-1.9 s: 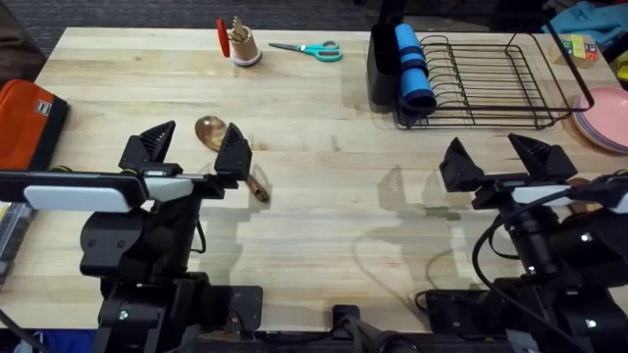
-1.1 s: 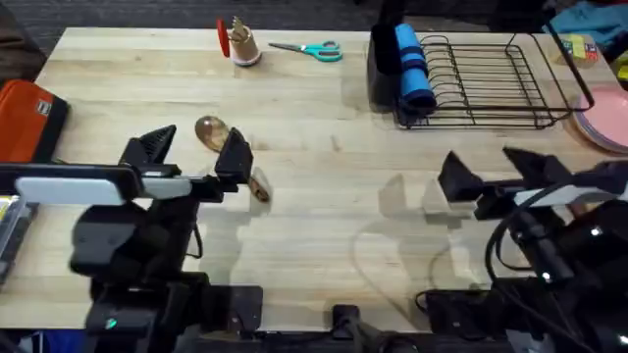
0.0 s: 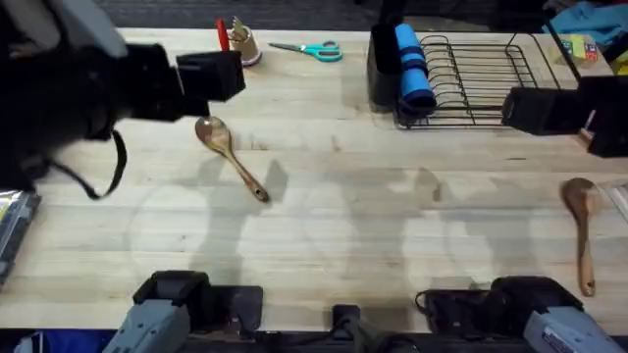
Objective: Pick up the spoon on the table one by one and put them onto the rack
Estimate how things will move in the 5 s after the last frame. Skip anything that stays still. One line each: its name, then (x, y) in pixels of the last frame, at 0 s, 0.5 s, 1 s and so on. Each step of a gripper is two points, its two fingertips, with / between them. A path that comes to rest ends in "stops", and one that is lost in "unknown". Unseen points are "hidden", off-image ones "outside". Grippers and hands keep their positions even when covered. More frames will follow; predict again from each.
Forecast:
robot's left gripper: (159, 58)/(225, 61) (172, 57)/(234, 58) stops
robot's right gripper: (514, 94)/(584, 94) (508, 92)/(576, 93) (580, 114)/outside outside outside outside outside (613, 204)/outside (601, 204)/outside (587, 202)/outside (554, 200)/(609, 224)

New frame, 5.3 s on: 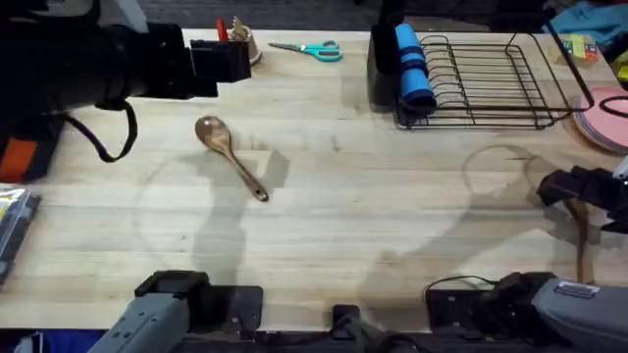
dark wooden spoon: (581, 231) (582, 231) (584, 231) (586, 231) (584, 198) (562, 160) (543, 15) (435, 2) (417, 7) (400, 13) (393, 18)
robot's right gripper: (552, 200)/(607, 224) (553, 205)/(604, 235) (567, 216)/(603, 243) (592, 232)/(593, 232) (593, 201)/(593, 201) (565, 161)/(565, 161) outside outside outside outside outside

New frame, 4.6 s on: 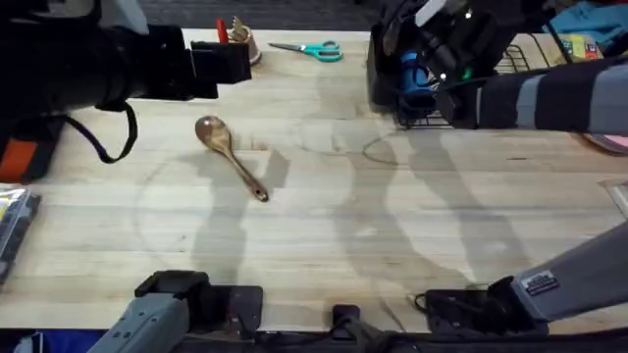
dark wooden spoon: (396, 14) (392, 19) (388, 24) (384, 29) (379, 31) stops
robot's left gripper: (173, 59)/(234, 59) (173, 59)/(234, 59) (176, 59)/(236, 60) (177, 63)/(238, 64) (177, 63)/(237, 64) (177, 63)/(238, 64) (177, 64)/(238, 64) (177, 64)/(238, 64) (177, 64)/(238, 64) (164, 91)/(221, 73) (169, 107)/(218, 76)
robot's right gripper: outside outside (382, 22)/(382, 22) (385, 44)/(385, 44) (380, 48)/(391, 45) (392, 48)/(413, 41) (405, 75)/(454, 55) (458, 71)/(526, 49) (514, 57)/(601, 47) stops

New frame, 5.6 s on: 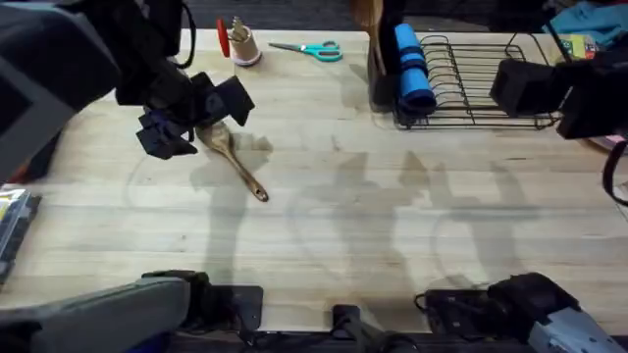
glossy wooden spoon: (228, 155) (228, 155) (228, 155) (228, 157) (228, 158) (240, 135) (287, 96) (326, 54) (358, 18) (379, 18) (382, 24)
robot's left gripper: (195, 146)/(236, 119) (202, 161)/(240, 137) (209, 168)/(245, 147) (229, 156)/(231, 154) (230, 156)/(230, 156) (239, 133)/(239, 133) (279, 101)/(279, 101) (332, 48)/(332, 48) outside outside outside

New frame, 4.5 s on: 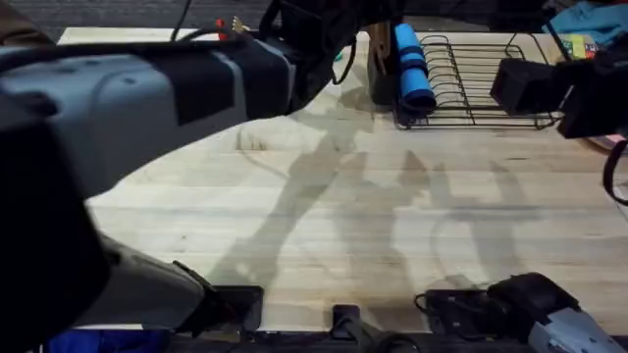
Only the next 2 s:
glossy wooden spoon: (379, 18) (382, 24) (383, 31) (384, 36) (384, 37)
robot's left gripper: outside outside (380, 35)/(381, 35) (379, 45)/(381, 44) (365, 50)/(399, 43)

